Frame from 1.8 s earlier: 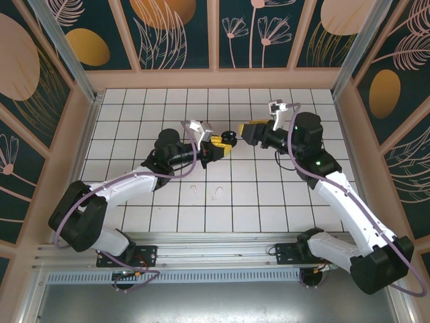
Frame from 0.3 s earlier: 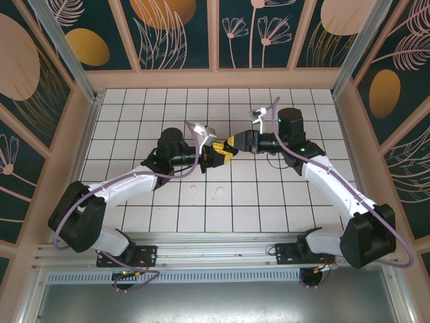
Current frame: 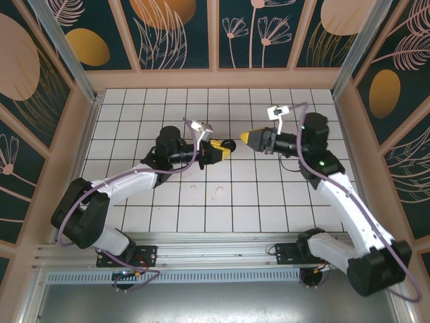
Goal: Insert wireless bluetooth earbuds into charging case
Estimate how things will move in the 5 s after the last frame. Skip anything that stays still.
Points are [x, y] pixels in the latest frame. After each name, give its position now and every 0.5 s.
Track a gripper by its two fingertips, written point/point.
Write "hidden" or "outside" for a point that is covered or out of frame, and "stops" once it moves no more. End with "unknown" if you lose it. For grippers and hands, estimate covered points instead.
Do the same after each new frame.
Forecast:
round black charging case: [228, 146] [230, 147] [231, 147] [231, 148] [236, 145] [249, 137] [232, 131] [216, 130] stops
robot's left gripper: [228, 147]/[229, 149] [230, 148]/[231, 150] [232, 149]/[232, 151] [232, 149]/[232, 151] [232, 150]/[232, 152] [224, 142]/[227, 149] [187, 132]/[202, 137] [165, 137]/[184, 141] [161, 138]/[180, 140] [155, 137]/[176, 139] [154, 135]/[171, 132]
robot's right gripper: [241, 136]/[244, 133] [244, 143]/[250, 139] [234, 148]/[238, 143] [233, 148]/[236, 144] [231, 149]/[233, 147] [249, 137]/[251, 137] [235, 128]/[238, 129] [213, 129]/[215, 130] [213, 127]/[218, 128] [214, 124]/[222, 126] [224, 127]/[233, 129]

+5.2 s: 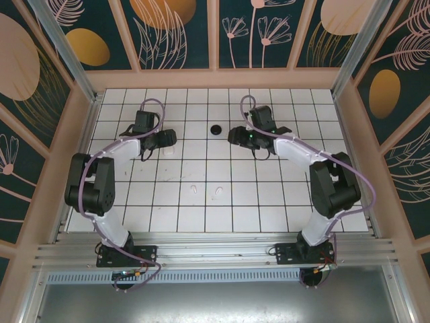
white charging case: [169, 151] [169, 151] hidden hidden hidden hidden [184, 151] hidden hidden hidden [200, 143]
robot's left gripper: [155, 139]/[172, 136] [159, 144]/[175, 142] [165, 158]/[178, 153] [167, 151]/[180, 146] [161, 148]/[175, 144] [170, 152]/[182, 147] [177, 140]/[191, 139] [176, 143]/[189, 148] [176, 149]/[187, 154] [178, 151]/[185, 155] [197, 137]/[203, 142]
robot's right gripper: [229, 137]/[238, 139] [233, 143]/[242, 145] [234, 144]/[243, 146] [237, 147]/[246, 149] [239, 153]/[248, 154] [240, 154]/[250, 156] [240, 154]/[250, 155] [241, 156]/[251, 157] [241, 154]/[250, 156] [239, 153]/[249, 156] [230, 139]/[238, 141]

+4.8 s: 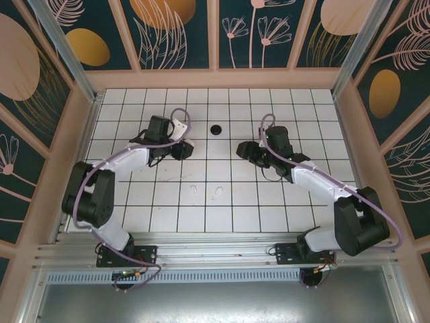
white charging case: [189, 145] [217, 141] [218, 141] [218, 141] [224, 136] [230, 130] [225, 139] [222, 142] [222, 143] [219, 143] [206, 142]
robot's left gripper: [185, 144]/[192, 148] [215, 138]/[220, 145] [219, 139]/[224, 145] [218, 139]/[223, 146] [216, 136]/[224, 147] [211, 129]/[216, 141] [219, 137]/[220, 146] [223, 139]/[222, 146] [223, 143]/[223, 146] [218, 146]/[219, 149] [208, 142]/[209, 144]
robot's right gripper: [236, 149]/[245, 152] [226, 134]/[234, 136] [221, 141]/[228, 142] [217, 141]/[222, 142] [220, 138]/[223, 138] [231, 131]/[233, 129] [227, 140]/[228, 138] [223, 144]/[224, 142] [223, 144]/[225, 139] [229, 132]/[233, 128] [234, 133]/[240, 131]

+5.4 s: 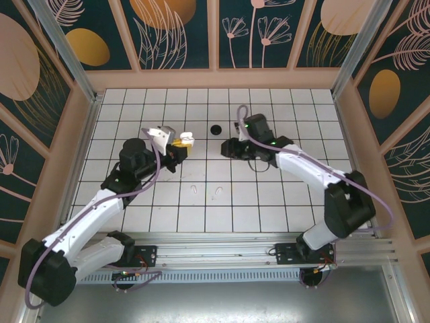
white charging case: [187, 141] [166, 147] [148, 150] [151, 152] [153, 153] [154, 153] [156, 153] [167, 154] [184, 154] [203, 153] [221, 152]
robot's left gripper: [186, 142]/[188, 144] [165, 149]/[168, 151] [148, 153]/[151, 154] [151, 155]/[154, 156] [153, 156]/[156, 157] [153, 156]/[156, 157] [156, 157]/[159, 157] [166, 157]/[168, 158] [185, 150]/[188, 151] [222, 148]/[224, 150] [231, 151]/[232, 154]
robot's right gripper: [220, 150]/[226, 151] [188, 172]/[196, 170] [186, 182]/[193, 180] [186, 187]/[193, 184] [186, 190]/[193, 186] [189, 190]/[194, 187] [191, 187]/[194, 186] [205, 160]/[207, 159] [227, 138]/[229, 138] [238, 137]/[240, 136] [226, 143]/[227, 142]

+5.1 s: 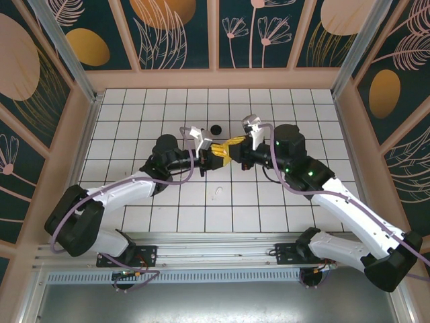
white charging case: [225, 151] [223, 152] [223, 152] [223, 150] [222, 148] [219, 146] [209, 147] [195, 150] [191, 154] [189, 156] [188, 156]
white earbud: hidden hidden hidden hidden hidden hidden [207, 147] [193, 150] [189, 154] [187, 156] [186, 156]
robot's left gripper: [230, 152]/[231, 154] [228, 153]/[229, 156] [228, 154]/[229, 156] [228, 153]/[228, 156] [227, 150]/[228, 153] [225, 148]/[226, 151] [208, 150]/[209, 152] [194, 152]/[197, 154] [190, 157]/[192, 158] stops
robot's right gripper: [225, 144]/[226, 143] [226, 144]/[227, 143] [225, 146]/[226, 145] [224, 149]/[225, 147] [220, 153]/[226, 143] [224, 140]/[232, 130] [245, 128]/[255, 128] [233, 170]/[239, 172] [221, 185]/[227, 188] [216, 186]/[222, 188] [212, 186]/[220, 189]

